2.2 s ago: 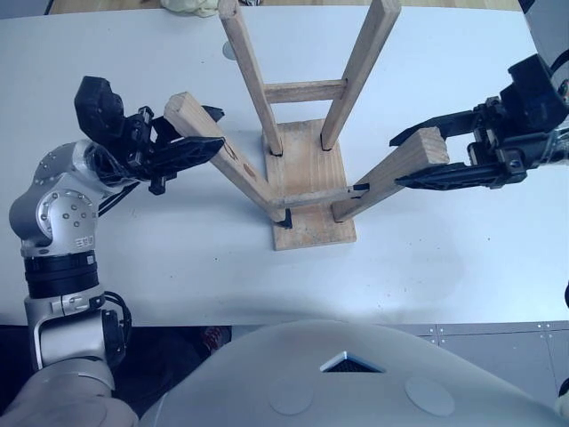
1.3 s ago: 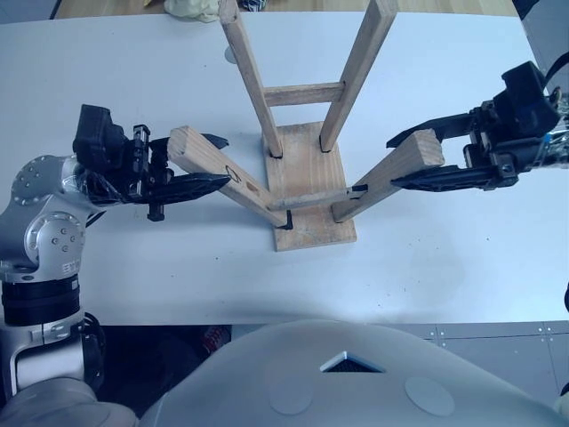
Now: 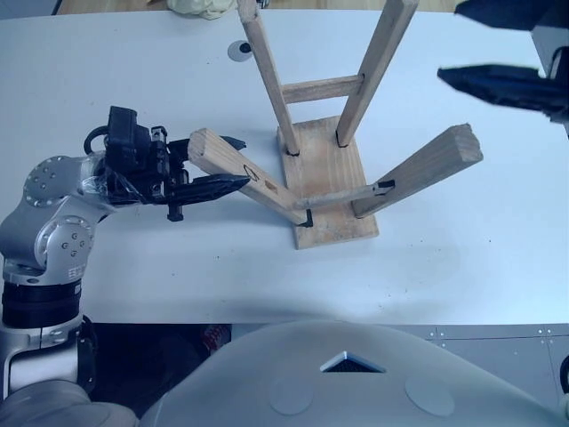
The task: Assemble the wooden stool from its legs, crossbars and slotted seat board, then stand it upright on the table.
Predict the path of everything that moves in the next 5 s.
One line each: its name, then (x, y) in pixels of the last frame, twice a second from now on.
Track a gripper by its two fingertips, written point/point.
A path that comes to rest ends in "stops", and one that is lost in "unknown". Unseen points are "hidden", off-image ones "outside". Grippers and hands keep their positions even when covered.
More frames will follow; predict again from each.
wooden stool: (329, 137) (337, 129) (342, 127) (349, 131) (341, 133) (332, 138) (337, 133) (344, 118) (343, 100) (337, 96) (333, 97)
left gripper: (246, 144)/(251, 179) (253, 140)/(260, 172) (265, 134)/(267, 169) (267, 130)/(266, 167) (263, 125)/(258, 161) (261, 129)/(252, 165) (280, 127)/(273, 163) (297, 104)/(300, 146) (288, 53)/(307, 95) (234, 8)/(278, 22) (245, 34)/(274, 73)
right gripper: (453, 10)/(437, 72) (472, 28)/(447, 79) (437, 74)/(416, 111) (398, 119)/(382, 149) (377, 131)/(362, 159) (358, 147)/(343, 173) (358, 143)/(343, 170) (363, 133)/(348, 159) outside outside (430, 90)/(420, 92)

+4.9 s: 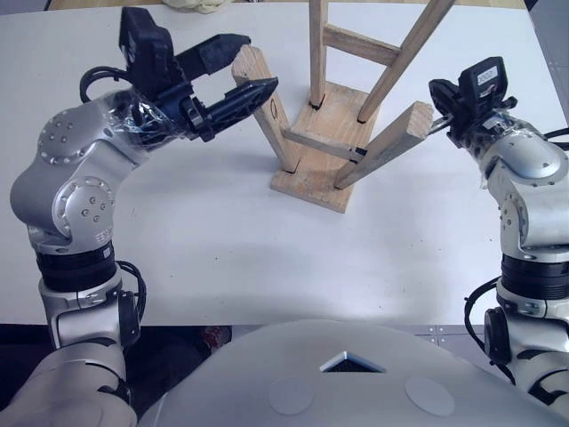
wooden stool: (337, 97) (315, 96) (302, 95) (302, 95) (302, 95) (303, 92) (308, 98) (313, 115) (311, 119) stops
left gripper: (251, 39)/(278, 80) (221, 15)/(257, 43) (185, 0)/(223, 18) (261, 43)/(287, 91) (284, 83)/(304, 136) (276, 110)/(287, 143) (253, 129)/(260, 149) (223, 140)/(231, 163) (218, 145)/(227, 169) (225, 145)/(231, 168) (228, 142)/(234, 163)
right gripper: (440, 82)/(430, 84) (388, 122)/(380, 125) (368, 149)/(358, 156) (385, 143)/(371, 156) (389, 141)/(375, 155) (390, 139)/(376, 153) (393, 147)/(381, 162) (386, 174)/(377, 194) (366, 191)/(356, 213) (354, 188)/(341, 202) (352, 189)/(337, 201)

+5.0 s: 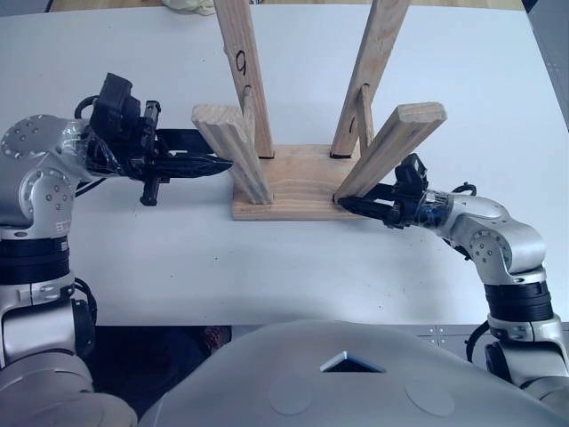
wooden stool: (308, 117) (304, 119) (300, 117) (296, 112) (294, 105) (293, 104) (297, 107) (284, 108) (267, 116) (257, 122) (257, 124)
left gripper: (228, 142)/(234, 163) (216, 123)/(229, 157) (222, 155)/(229, 184) (227, 164)/(232, 186) (231, 157)/(238, 172) (233, 149)/(242, 157) (234, 140)/(246, 147) (223, 117)/(234, 121) (203, 123)/(213, 130) (191, 134)/(199, 144) (189, 141)/(196, 152)
right gripper: (352, 189)/(337, 201) (350, 193)/(335, 205) (350, 192)/(336, 202) (352, 186)/(338, 195) (354, 177)/(342, 185) (358, 171)/(348, 177) (365, 155)/(357, 153) (367, 135)/(364, 128) (368, 140)/(365, 153) (362, 152)/(357, 180) (345, 164)/(334, 191)

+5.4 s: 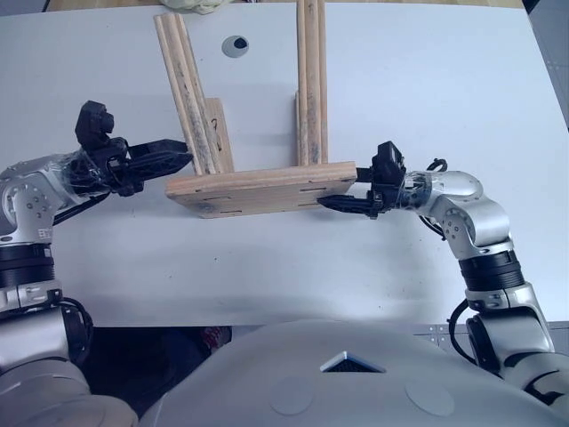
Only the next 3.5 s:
wooden stool: (257, 126) (263, 119) (263, 116) (277, 117) (298, 91) (307, 69) (308, 55) (309, 40)
left gripper: (188, 147)/(193, 157) (176, 148)/(179, 166) (190, 164)/(194, 187) (203, 160)/(211, 179) (194, 112)/(199, 96) (184, 71)/(183, 44) (175, 41)/(169, 22) (165, 11)/(156, 0)
right gripper: (331, 174)/(317, 200) (332, 179)/(324, 198) (332, 179)/(324, 197) (349, 177)/(339, 195) (398, 131)/(389, 131) outside outside outside

